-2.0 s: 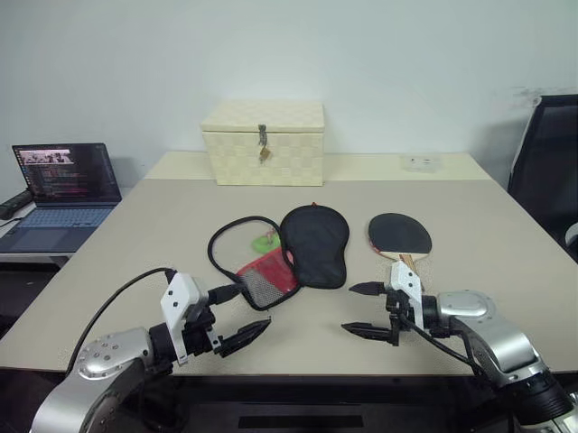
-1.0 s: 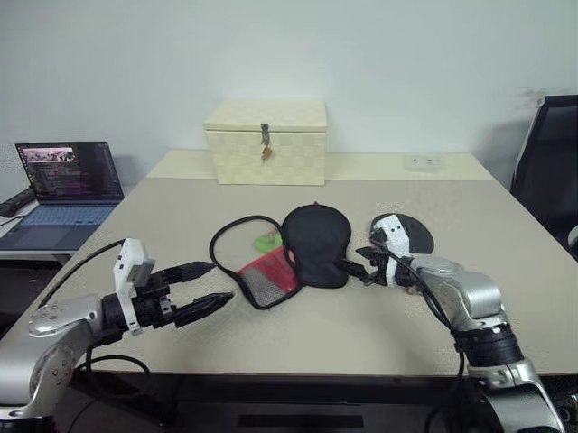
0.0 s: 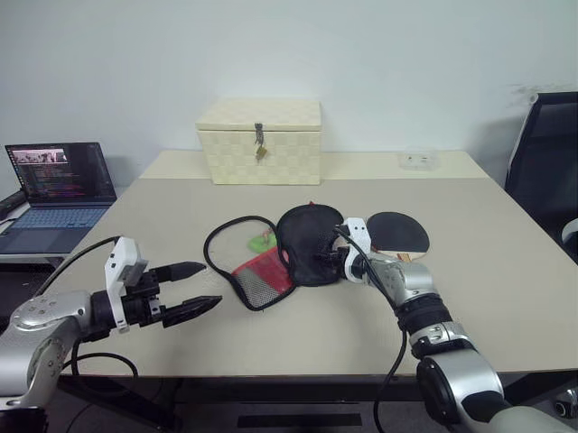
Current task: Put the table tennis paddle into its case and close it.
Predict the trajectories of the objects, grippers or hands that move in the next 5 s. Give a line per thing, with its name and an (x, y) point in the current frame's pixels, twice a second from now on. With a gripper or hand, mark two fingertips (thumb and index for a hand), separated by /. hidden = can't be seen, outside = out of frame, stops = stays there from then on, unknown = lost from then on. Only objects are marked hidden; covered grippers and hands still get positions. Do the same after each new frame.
black table tennis paddle: (401, 241) (401, 241) (397, 241) (397, 241) (397, 241) (403, 239) (396, 226) (341, 213) (332, 227) (330, 235) (331, 240)
red and black paddle case: (275, 255) (293, 256) (301, 259) (303, 259) (301, 259) (302, 259) (302, 259) (297, 259) stops
left gripper: (207, 266)/(222, 298) (217, 241)/(232, 274) (223, 239)/(237, 270) (226, 244)/(239, 277) (228, 244)/(242, 276) (226, 248)/(238, 280) (223, 249)/(234, 281) (220, 249)/(231, 281) (215, 252)/(228, 283) (211, 255)/(224, 288) (209, 256)/(222, 288)
right gripper: (319, 253)/(314, 257) (351, 256)/(348, 259) (368, 252)/(360, 258) (404, 230)/(382, 244) (404, 253)/(388, 265) (408, 255)/(400, 260) (399, 247)/(392, 252) (349, 236)/(342, 240) (340, 248)/(333, 252) (336, 256)/(328, 260) (329, 233)/(305, 253)

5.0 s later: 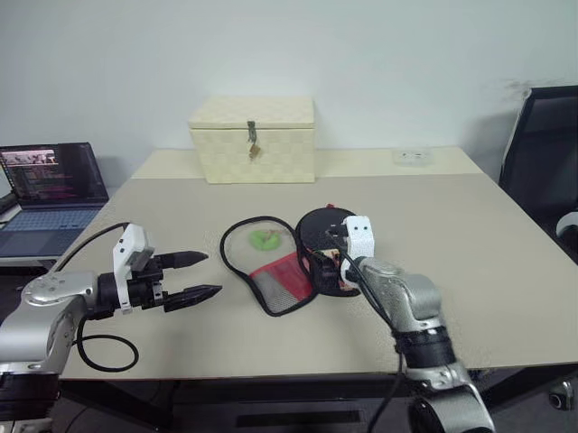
black table tennis paddle: (331, 240) (334, 240) (334, 240) (340, 240) (337, 240) (336, 240) (340, 240) (333, 241) (323, 243) (308, 256) (297, 278)
red and black paddle case: (294, 259) (296, 259) (296, 259) (316, 252) (335, 247) (336, 249) (340, 249) (333, 249) (322, 250) (307, 265) (297, 290)
green ring zipper pull: (265, 239) (267, 239) (267, 239) (272, 239) (270, 239) (269, 239) (273, 238) (266, 240) (258, 243) (251, 245) (245, 248)
left gripper: (209, 256)/(222, 288) (201, 264)/(206, 271) (226, 268)/(228, 272) (273, 242)/(274, 246) (303, 216)/(304, 220) (277, 227)/(278, 230) (251, 235)/(252, 237) (252, 232)/(253, 235) (248, 248)/(249, 250) (247, 282)/(248, 285) (252, 299)/(253, 302)
right gripper: (329, 233)/(305, 253) (342, 237)/(324, 262) (350, 246)/(332, 276) (368, 242)/(350, 270) (385, 234)/(364, 256) (377, 234)/(356, 251) (370, 237)/(353, 255) (357, 245)/(344, 258) (335, 258)/(331, 262) (321, 271)/(318, 275) (311, 296)/(309, 299)

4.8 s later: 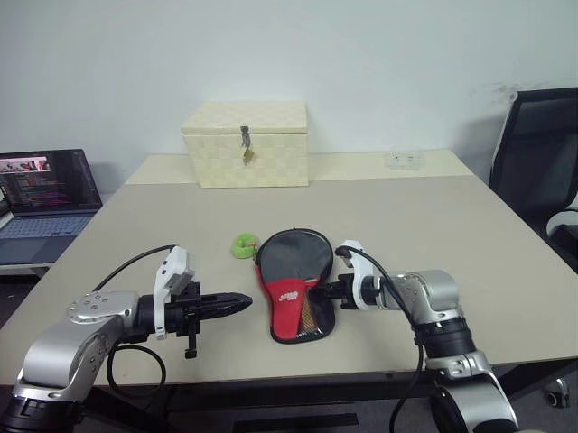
black table tennis paddle: (296, 272) (299, 287) (301, 293) (302, 293) (303, 293) (305, 293) (307, 293) stops
red and black paddle case: (295, 283) (298, 301) (301, 306) (302, 307) (303, 306) (305, 306) (307, 306) stops
green ring zipper pull: (245, 246) (246, 251) (247, 252) (250, 252) (251, 252) (253, 252) (256, 250) (258, 249) (260, 248) (262, 248) (267, 247)
left gripper: (251, 299)/(252, 302) (253, 299)/(254, 303) (253, 300)/(253, 303) (251, 298)/(251, 301) (245, 292)/(246, 295) (238, 285)/(239, 289) (238, 269)/(247, 277) (241, 256)/(256, 266) (243, 246)/(264, 258) (253, 246)/(273, 256) (267, 248)/(273, 253)
right gripper: (311, 289)/(309, 292) (311, 307)/(310, 310) (314, 312)/(313, 316) (315, 312)/(313, 318) (323, 280)/(315, 296) (333, 240)/(318, 268) (312, 255)/(294, 284) (304, 259)/(283, 286) (296, 268)/(275, 293) (296, 274)/(277, 297) (295, 276)/(277, 298)

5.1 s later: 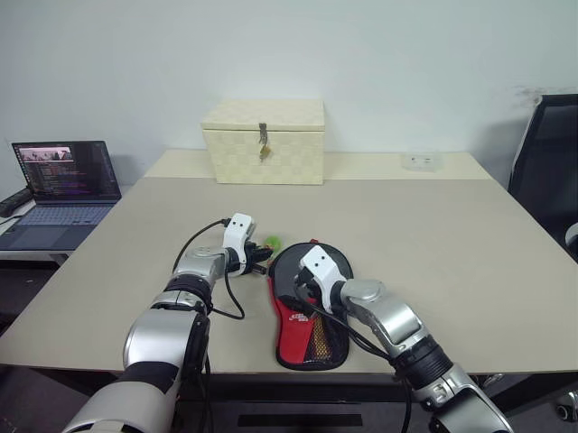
green ring zipper pull: (268, 246) hidden hidden hidden (358, 232) (379, 243) hidden (351, 255) (356, 254) (354, 253) (349, 251)
left gripper: (270, 249)/(273, 253) (289, 243)/(292, 247) (308, 237)/(310, 241) (327, 233)/(329, 236) (353, 237)/(355, 241) (377, 245)/(379, 250) (380, 241)/(381, 266) (361, 201)/(372, 235) (324, 207)/(339, 239) (314, 246)/(328, 273) (320, 260)/(334, 287)
right gripper: (295, 276)/(277, 299) (302, 284)/(285, 307) (309, 293)/(292, 315) (313, 297)/(297, 320) (313, 298)/(298, 321) (313, 298)/(297, 321) (310, 300)/(294, 322) (310, 300)/(293, 321) (343, 280)/(323, 304) (372, 258)/(355, 280) (361, 248)/(350, 265)
human hand: outside outside (0, 152)/(4, 161) (2, 148)/(14, 157) (3, 155)/(17, 165) (1, 181)/(6, 189) outside outside outside outside outside

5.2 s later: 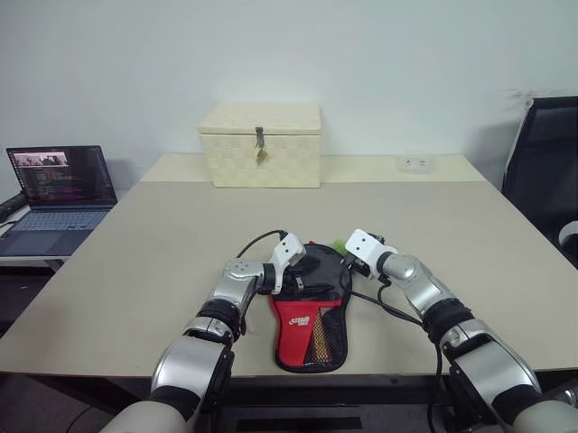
black table tennis paddle: (312, 293) (312, 293) (318, 294) (325, 295) (326, 300) (324, 299) (318, 298) (312, 296) (308, 294) stops
red and black paddle case: (312, 306) (312, 306) (318, 306) (323, 308) (322, 314) (320, 314) (315, 313) (311, 312) (308, 309) (305, 304) (309, 304)
green ring zipper pull: (347, 250) (359, 242) (378, 269) (394, 305) (390, 336) (378, 339) (368, 333) (359, 328) (353, 320) (352, 312) (356, 313)
left gripper: (321, 261)/(334, 288) (322, 262)/(334, 288) (326, 262)/(339, 288) (329, 263)/(343, 289) (330, 265)/(343, 290) (322, 266)/(335, 291) (303, 269)/(316, 296) (283, 272)/(297, 301) (282, 271)/(294, 302) (291, 265)/(303, 295) (308, 264)/(317, 295)
right gripper: (350, 245)/(341, 261) (360, 249)/(357, 253) (384, 277)/(381, 282) (401, 313)/(398, 319) (398, 339)/(394, 352) (384, 331)/(380, 349) (369, 307)/(366, 319) (355, 282)/(352, 290) (342, 265)/(337, 270) (329, 254)/(320, 260) (351, 247)/(329, 264)

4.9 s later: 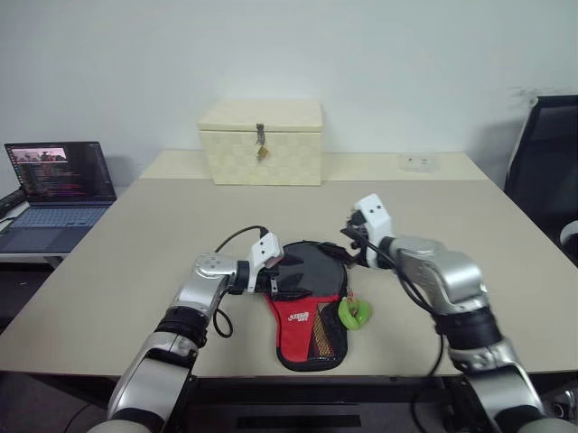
black table tennis paddle: (309, 290) (312, 290) (314, 290) (314, 290) (319, 293) (322, 296) (324, 297) (324, 297) (324, 297) (315, 295) (303, 292)
red and black paddle case: (308, 304) (312, 304) (314, 304) (314, 304) (319, 307) (322, 309) (324, 309) (325, 309) (323, 309) (314, 307) (303, 306)
green ring zipper pull: (355, 313) (358, 310) (360, 305) (378, 297) (391, 309) (384, 345) (379, 392) (362, 414) (342, 412) (349, 394) (349, 396)
left gripper: (303, 262)/(312, 292) (316, 267)/(324, 299) (319, 267)/(327, 299) (320, 267)/(327, 299) (324, 271)/(331, 302) (328, 273)/(336, 304) (330, 274)/(338, 305) (340, 274)/(347, 305) (340, 274)/(347, 305) (324, 272)/(334, 302) (287, 272)/(298, 303)
right gripper: (340, 231)/(317, 245) (365, 277)/(345, 300) (361, 295)/(338, 321) (376, 290)/(365, 306) (393, 306)/(379, 319) (382, 349)/(372, 362) (373, 403)/(364, 416) (364, 421)/(356, 431) (346, 420)/(338, 431) (351, 378)/(342, 407) (341, 329)/(341, 364)

